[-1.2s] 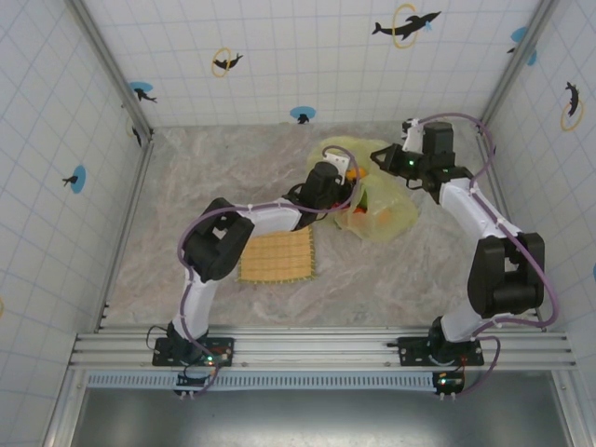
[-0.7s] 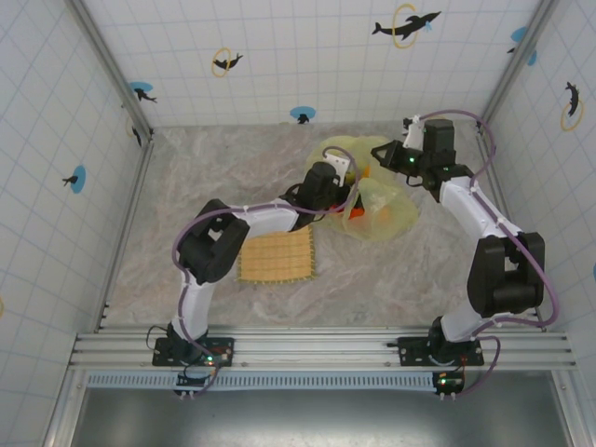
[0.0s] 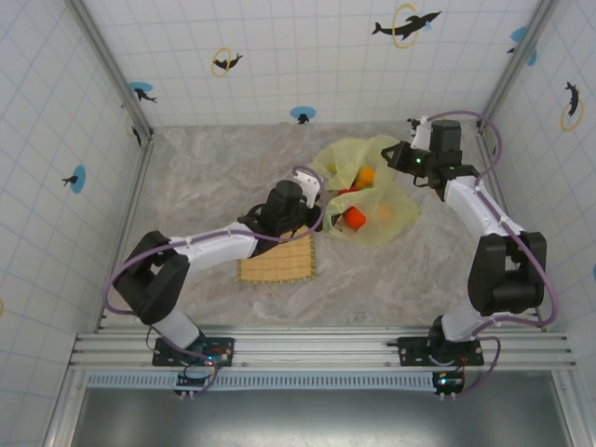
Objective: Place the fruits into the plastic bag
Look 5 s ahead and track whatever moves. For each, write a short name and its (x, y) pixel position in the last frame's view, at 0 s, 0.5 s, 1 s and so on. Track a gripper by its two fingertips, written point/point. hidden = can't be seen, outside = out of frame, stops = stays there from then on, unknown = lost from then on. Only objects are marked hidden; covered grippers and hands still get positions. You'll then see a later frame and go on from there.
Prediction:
yellow translucent plastic bag: (364, 190) (360, 191) (359, 191) (359, 191) (362, 183) (364, 176) (355, 184) (349, 190) stops
bright orange fruit: (365, 175) (364, 176) (364, 175) (364, 175) (364, 182) (360, 190) (350, 190) (344, 187) stops
round orange fruit: (383, 213) (378, 214) (376, 215) (376, 215) (380, 224) (384, 229) (385, 218) (383, 222) stops
red-orange fruit: (354, 218) (350, 217) (351, 219) (351, 219) (356, 223) (359, 230) (353, 232) (356, 237) stops
red fruit: (346, 195) (343, 198) (339, 207) (339, 207) (346, 208) (353, 208) (344, 201) (338, 197) stops
red-yellow fruit: hidden (327, 210) (328, 213) (329, 213) (341, 218) (350, 223) (341, 223) (340, 228) stops
green fruit: (334, 169) (334, 169) (334, 170) (335, 169) (335, 169) hidden hidden (332, 183) stops
robot's left gripper: (321, 197)/(343, 209) (287, 202)/(312, 211) (272, 207)/(297, 210) (297, 214)/(303, 214) (325, 192)/(325, 192) (335, 164)/(335, 164) (317, 163)/(317, 163) (300, 174)/(315, 173) (264, 171)/(291, 172) (197, 210)/(230, 204) (177, 223)/(209, 217)
robot's right gripper: (382, 152)/(382, 152) (382, 152)/(382, 152) (382, 154)/(382, 154) (382, 155)/(382, 155) (394, 155)/(394, 155) (401, 141)/(401, 141) (380, 164)/(381, 164) (383, 158)/(393, 160) (398, 136)/(431, 141) (427, 218)/(462, 227) (421, 232)/(454, 239)

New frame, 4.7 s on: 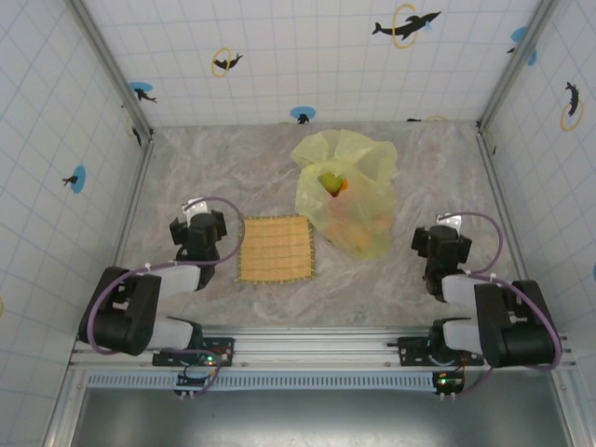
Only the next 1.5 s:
robot's left gripper: (179, 219)/(211, 212) (177, 224)/(209, 218) (175, 237)/(206, 231) (175, 236)/(206, 230)

